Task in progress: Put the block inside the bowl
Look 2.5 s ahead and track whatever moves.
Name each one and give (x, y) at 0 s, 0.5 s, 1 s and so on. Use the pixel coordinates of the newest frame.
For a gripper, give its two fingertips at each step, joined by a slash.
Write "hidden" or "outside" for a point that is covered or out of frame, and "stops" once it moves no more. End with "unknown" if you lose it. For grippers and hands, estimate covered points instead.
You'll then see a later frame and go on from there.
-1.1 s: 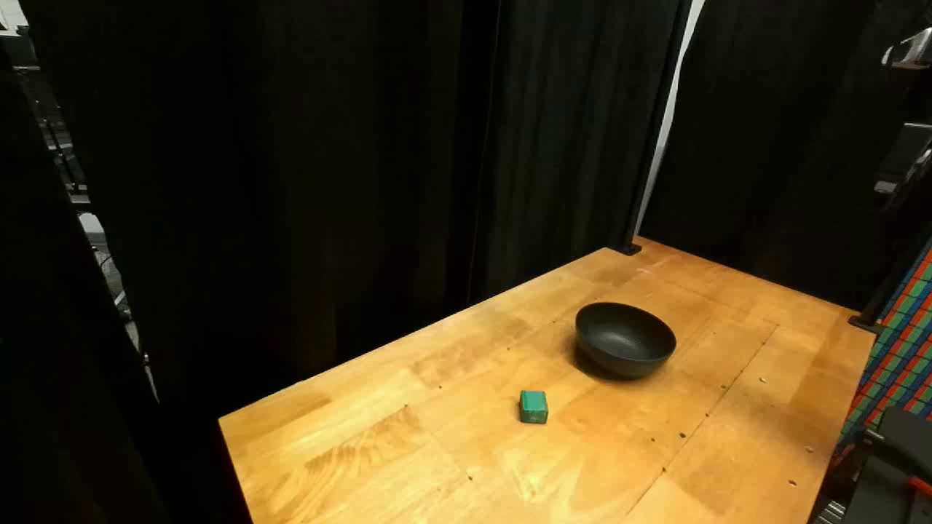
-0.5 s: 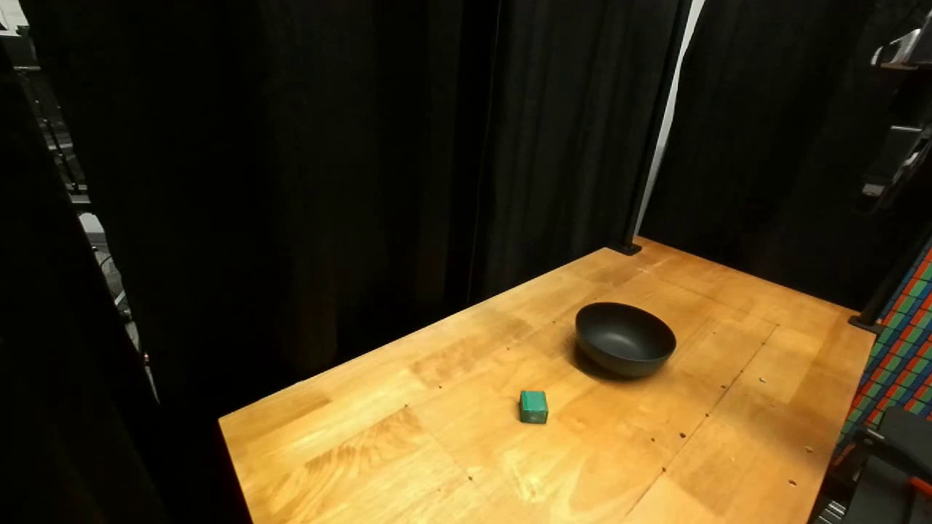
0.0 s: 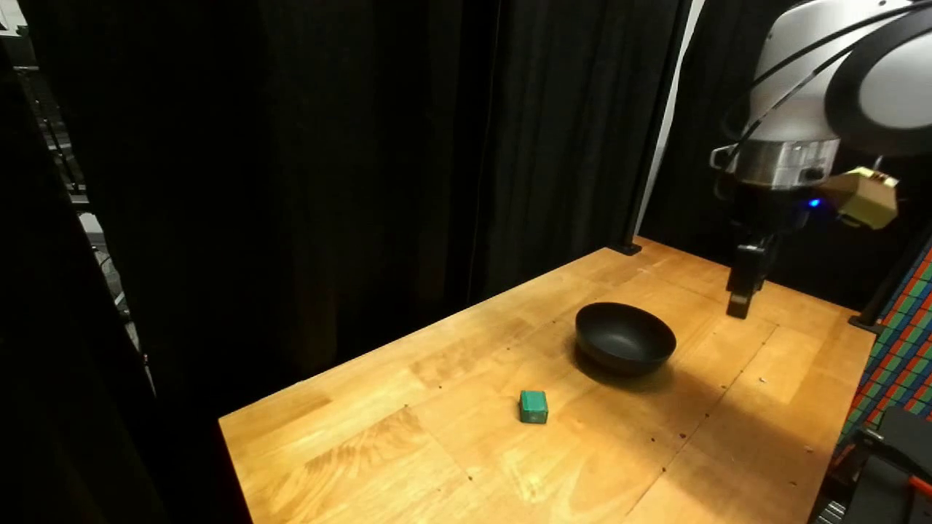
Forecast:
green block: (533, 408) (533, 408) (533, 408) (534, 408) (554, 369) (584, 312)
gripper: (751, 289)/(737, 316) (633, 363)/(615, 396) (572, 387)/(548, 420) (548, 396)/(524, 427) (550, 397)/(533, 415) (584, 317)/(566, 332)

